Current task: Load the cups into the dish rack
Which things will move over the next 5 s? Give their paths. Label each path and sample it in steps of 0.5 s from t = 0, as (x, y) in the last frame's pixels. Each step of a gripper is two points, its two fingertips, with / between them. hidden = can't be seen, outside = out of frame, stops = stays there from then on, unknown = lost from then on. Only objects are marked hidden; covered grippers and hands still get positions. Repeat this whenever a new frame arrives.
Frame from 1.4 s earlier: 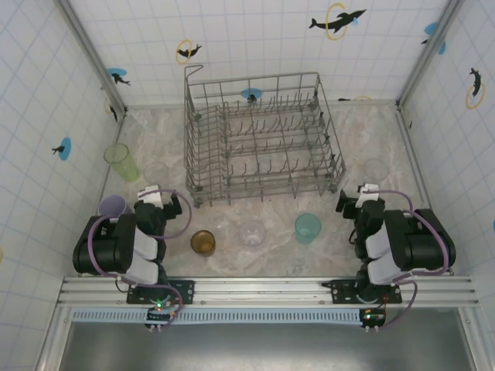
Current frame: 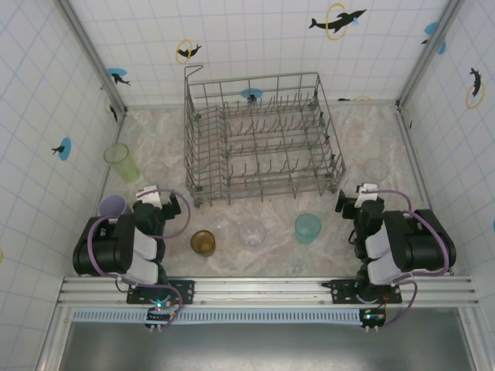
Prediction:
teal plastic cup: (308, 228) (308, 228) (308, 228) (308, 228) (308, 228) (308, 228) (308, 228) (308, 228) (311, 225) (319, 220) (321, 204)
robot's left gripper: (147, 196)/(173, 192) (137, 187)/(161, 177) (128, 176)/(149, 160) (133, 154)/(155, 138) (139, 162)/(163, 150) (141, 165)/(165, 154) stops
robot's right gripper: (342, 190)/(369, 193) (346, 181)/(374, 185) (352, 168)/(380, 177) (356, 154)/(384, 163) (345, 162)/(376, 169) (325, 192)/(351, 193) (317, 218)/(336, 217) (315, 223)/(330, 222) (320, 224)/(323, 224) (329, 223)/(330, 223) (342, 204)/(343, 204)

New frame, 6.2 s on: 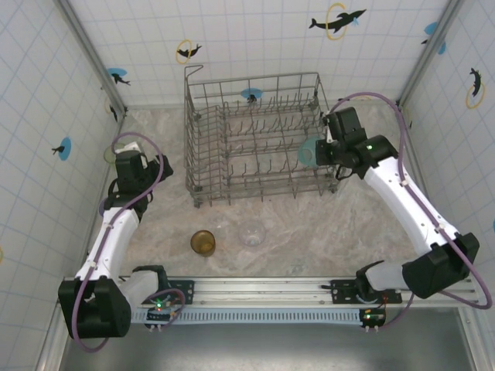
teal plastic cup: (314, 152) (289, 137) (276, 137) (265, 125) (256, 117) (247, 120) (244, 117) (245, 117) (244, 115) (241, 108) (238, 101)
robot's left gripper: (141, 170)/(165, 158) (140, 162)/(163, 149) (149, 131)/(167, 114) (181, 121)/(191, 102) (211, 111)/(216, 89) (228, 115)/(230, 93) (233, 118)/(234, 95) (238, 120)/(238, 100) (237, 118)/(237, 105) (238, 112)/(239, 99) (223, 99)/(232, 89)
robot's right gripper: (324, 151)/(325, 151) (300, 135)/(302, 135) (287, 136)/(288, 136) (274, 125)/(275, 125) (266, 116)/(266, 116) (256, 119)/(256, 120) (252, 118)/(252, 118) (253, 116)/(253, 117) (253, 117)/(253, 118) (259, 116)/(263, 120) (286, 116)/(300, 121)

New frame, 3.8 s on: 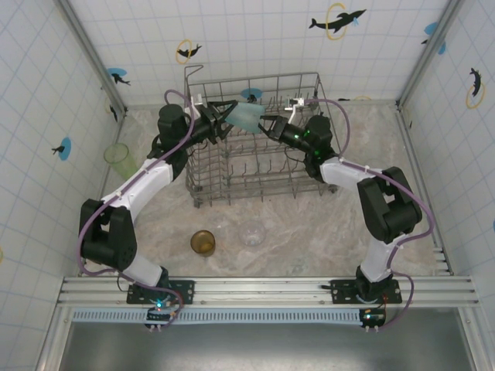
teal plastic cup: (245, 117) (242, 111) (239, 104) (242, 102) (246, 108) (247, 115) (249, 119) (249, 123) stops
robot's left gripper: (237, 117)/(237, 105) (238, 118)/(238, 105) (232, 99)/(237, 88) (222, 96)/(234, 88) (235, 99)/(250, 96) (236, 105)/(251, 103) (240, 111)/(255, 110) (239, 112)/(257, 111) (237, 115)/(262, 112) (226, 100)/(253, 95) (203, 130)/(230, 123)
robot's right gripper: (253, 117)/(253, 117) (253, 118)/(256, 120) (275, 115)/(283, 120) (298, 124)/(319, 127) (309, 142)/(334, 144) (312, 147)/(337, 149) (312, 150)/(337, 152) (312, 150)/(337, 153) (313, 150)/(338, 152) (313, 153)/(338, 155) (312, 159)/(337, 161)

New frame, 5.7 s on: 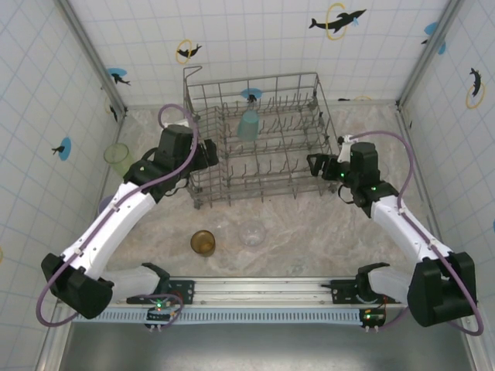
amber plastic cup: (203, 243) (203, 243) (203, 243) (203, 243) (205, 249) (206, 250) (206, 250) (206, 250) (206, 250) (205, 243) (207, 231)
robot's left gripper: (186, 154)/(214, 147) (180, 168)/(208, 161) (172, 195)/(200, 189) (172, 224)/(199, 217) (180, 236)/(196, 230) (180, 238)/(201, 231) (186, 239)/(201, 235) (188, 238)/(201, 234) (189, 243)/(200, 241) (193, 244)/(195, 244) (196, 234)/(197, 234)
robot's right gripper: (308, 157)/(332, 160) (298, 156)/(321, 158) (296, 157)/(319, 160) (296, 154)/(320, 157) (296, 152)/(319, 155) (296, 153)/(319, 155) (296, 153)/(320, 155) (298, 152)/(321, 155) stops

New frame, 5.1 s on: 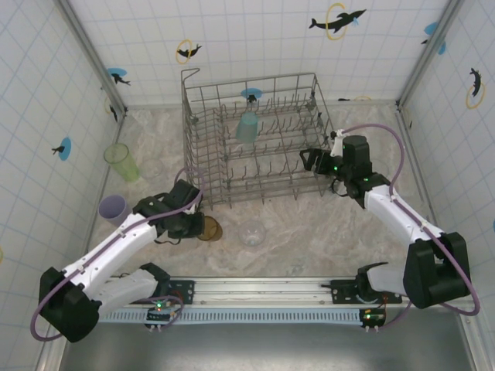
amber plastic cup: (208, 229) (217, 215) (231, 185) (243, 167) (246, 158) (220, 144) (217, 137) (234, 125) (249, 114) (255, 109) (255, 109)
robot's left gripper: (198, 230)/(199, 230) (206, 217)/(207, 217) (221, 187)/(221, 187) (234, 167)/(234, 166) (241, 160)/(242, 160) (208, 145)/(209, 145) (205, 140)/(206, 140) (224, 130)/(225, 130) (244, 118)/(245, 118) (249, 115)/(249, 114) (250, 116)/(251, 116)
robot's right gripper: (301, 153)/(324, 156) (302, 153)/(325, 156) (304, 151)/(326, 155) (300, 146)/(321, 151) (291, 143)/(309, 147) (270, 156)/(289, 158) (245, 163)/(264, 164) (264, 141)/(279, 148) (265, 126)/(273, 135) (266, 104)/(266, 117) (258, 97)/(256, 107)

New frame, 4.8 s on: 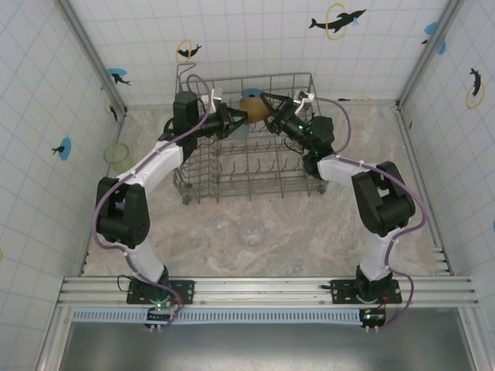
amber plastic cup: (255, 109) (254, 110) (265, 105) (270, 100) (273, 106) (271, 106) (271, 113) (270, 119) (269, 124) stops
robot's left gripper: (250, 116)/(250, 116) (249, 121)/(253, 112) (214, 108)/(226, 95) (173, 124)/(196, 113) (153, 152)/(180, 142) (144, 161)/(171, 150) (144, 161)/(170, 150) (144, 161)/(170, 150) (143, 161)/(170, 150) (144, 160)/(171, 149) (139, 148)/(166, 134)
robot's right gripper: (262, 93)/(259, 106) (258, 98)/(256, 107) (263, 93)/(268, 101) (267, 88)/(281, 92) (268, 106)/(284, 106) (264, 97)/(280, 96) (265, 106)/(281, 104) (262, 112)/(278, 110) (256, 111)/(280, 109) (257, 104)/(282, 103) (267, 128)/(292, 126)

